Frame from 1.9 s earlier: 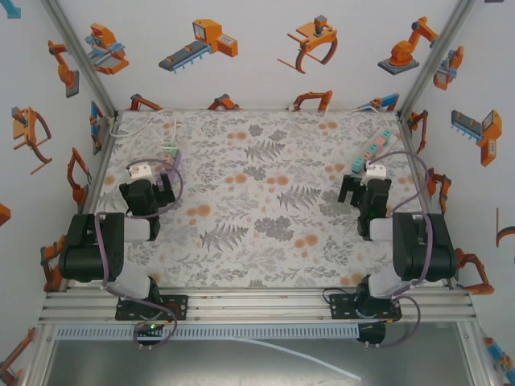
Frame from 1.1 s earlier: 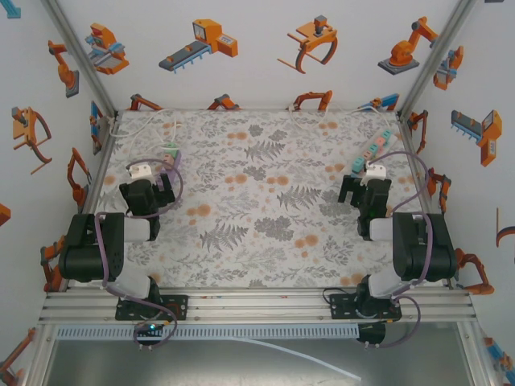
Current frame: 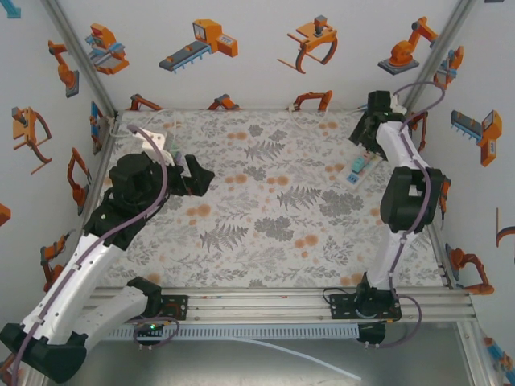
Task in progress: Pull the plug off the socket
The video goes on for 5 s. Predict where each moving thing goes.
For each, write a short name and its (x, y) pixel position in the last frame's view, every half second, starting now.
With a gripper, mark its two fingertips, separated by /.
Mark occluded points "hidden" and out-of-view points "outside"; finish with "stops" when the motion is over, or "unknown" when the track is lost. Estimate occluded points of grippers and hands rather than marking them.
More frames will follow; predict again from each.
white power strip: (371, 157) (371, 157) (372, 157) (349, 162) (319, 168) (293, 166) (286, 161) stops
brownish pink plug: (366, 157) hidden hidden hidden hidden hidden hidden (276, 154) stops
teal plug: (358, 165) (358, 165) (359, 166) (333, 167) (302, 169) (274, 164) (264, 156) stops
robot's left gripper: (179, 155)/(207, 159) (182, 168)/(210, 177) (182, 170)/(210, 179) (179, 170)/(208, 179) (179, 171)/(208, 180) (172, 175)/(202, 183) (177, 176)/(206, 183) (190, 166)/(219, 167) (211, 141)/(237, 134) (225, 148)/(247, 143) (233, 152)/(250, 149)
robot's right gripper: (366, 133)/(390, 147) (360, 148)/(383, 160) (355, 155)/(376, 167) (351, 160)/(367, 170) (319, 175)/(328, 189) (280, 158)/(283, 176) (278, 142)/(287, 166) (276, 106)/(303, 118) (302, 119)/(331, 114) (327, 128)/(345, 144) (322, 144)/(333, 160)

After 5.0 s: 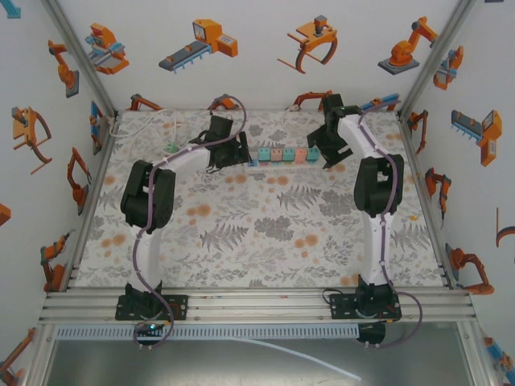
teal plug: (312, 154) (312, 154) (312, 154) (312, 154) (311, 153) (310, 147) (313, 136) (310, 152) (304, 187) (307, 208) (309, 229)
robot's left gripper: (233, 152)/(250, 149) (236, 156)/(251, 153) (237, 156)/(251, 153) (238, 156)/(250, 153) (238, 154)/(249, 152) (239, 151)/(247, 149) (236, 151)/(247, 149) (221, 147)/(236, 146) (213, 134)/(235, 139) (222, 188)/(236, 212) (228, 200)/(240, 226)
robot's right gripper: (322, 144)/(333, 160) (323, 145)/(328, 157) (323, 147)/(326, 156) (324, 149)/(326, 157) (323, 149)/(324, 156) (323, 143)/(324, 151) (325, 134)/(327, 142) (333, 117)/(338, 125) (309, 170)/(315, 174) (306, 220)/(312, 223) (307, 226)/(313, 229)

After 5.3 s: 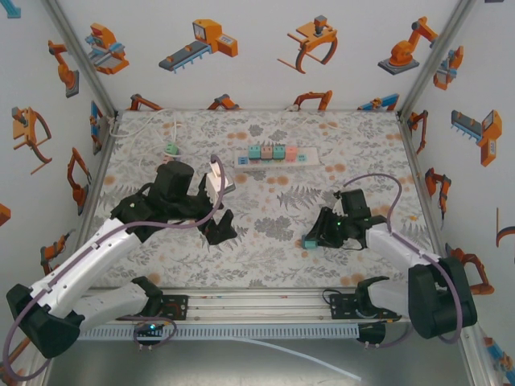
salmon pink plug: (291, 153) (291, 153) (291, 153) (291, 153) (291, 153) (291, 153) (291, 154) (291, 154) (291, 154) (293, 149) (296, 139)
robot's left gripper: (230, 198)/(242, 223) (229, 188)/(244, 213) (223, 146)/(249, 163) (203, 125)/(229, 117) (215, 146)/(234, 137) (223, 157)/(237, 150) (230, 156)/(241, 152) (231, 156)/(242, 152) (231, 156)/(242, 152) (231, 156)/(242, 152) (224, 158)/(242, 151)
robot's right gripper: (310, 226)/(319, 231) (327, 196)/(338, 201) (318, 132)/(338, 124) (288, 133)/(298, 112) (285, 153)/(288, 136) (278, 155)/(279, 141) (279, 155)/(280, 144) (280, 155)/(280, 147) (281, 156)/(281, 149) (282, 151)/(283, 144) (285, 134)/(287, 127)

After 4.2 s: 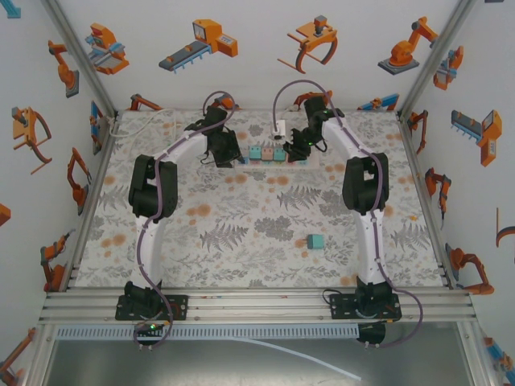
salmon pink plug: (291, 154) (294, 145) (297, 135) (302, 136) (312, 178) (323, 220) (330, 244) stops
robot's left gripper: (231, 156)/(242, 152) (230, 157)/(242, 152) (221, 150)/(242, 141) (215, 130)/(236, 128) (233, 186)/(239, 216) (232, 209)/(233, 241) (235, 226)/(232, 259) (234, 225)/(233, 257) (232, 223)/(233, 254) (228, 179)/(245, 202) (206, 138)/(230, 129)
robot's right gripper: (281, 156)/(281, 149) (285, 143)/(285, 136) (286, 118)/(291, 112) (305, 121)/(311, 122) (320, 175)/(325, 180) (343, 220)/(347, 226) (337, 231)/(341, 237) (336, 226)/(345, 238) (343, 202)/(354, 212) (325, 159)/(342, 156) (287, 136)/(303, 119)

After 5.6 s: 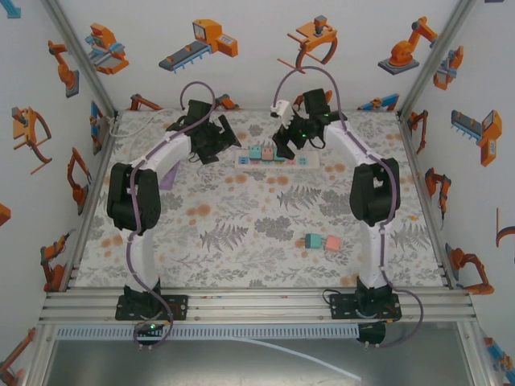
teal plug: (279, 154) (279, 154) (279, 154) (279, 154) (278, 150) (277, 146) (278, 129) (285, 135) (289, 178) (280, 214) (284, 226)
robot's left gripper: (216, 148)/(235, 135) (224, 157)/(239, 147) (229, 157)/(238, 151) (230, 157)/(239, 152) (231, 157)/(239, 152) (228, 159)/(239, 152) (221, 136)/(237, 128) (204, 137)/(224, 136) (202, 170)/(223, 194) (222, 224)/(225, 260) (227, 232)/(226, 267)
robot's right gripper: (271, 145)/(280, 129) (269, 156)/(274, 143) (270, 156)/(273, 146) (270, 156)/(272, 149) (270, 150)/(272, 143) (269, 143)/(271, 136) (266, 110)/(271, 104) (288, 117)/(295, 116) (296, 168)/(302, 169) (275, 215)/(280, 214) (273, 231)/(279, 230)

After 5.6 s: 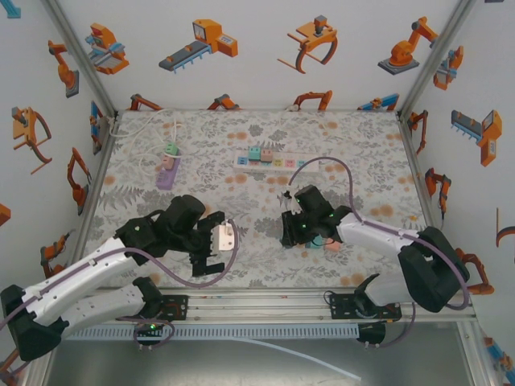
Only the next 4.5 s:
robot's left gripper: (231, 233)/(230, 267) (234, 226)/(237, 260) (231, 199)/(246, 228) (207, 153)/(234, 163) (195, 136)/(220, 129) (211, 137)/(233, 128) (220, 150)/(238, 142) (229, 155)/(243, 150) stops
robot's right gripper: (279, 230)/(288, 228) (283, 222)/(293, 220) (282, 181)/(294, 176) (260, 148)/(275, 131) (258, 118)/(270, 98) (256, 144)/(264, 127) (257, 157)/(262, 144) (258, 155)/(260, 148) stops

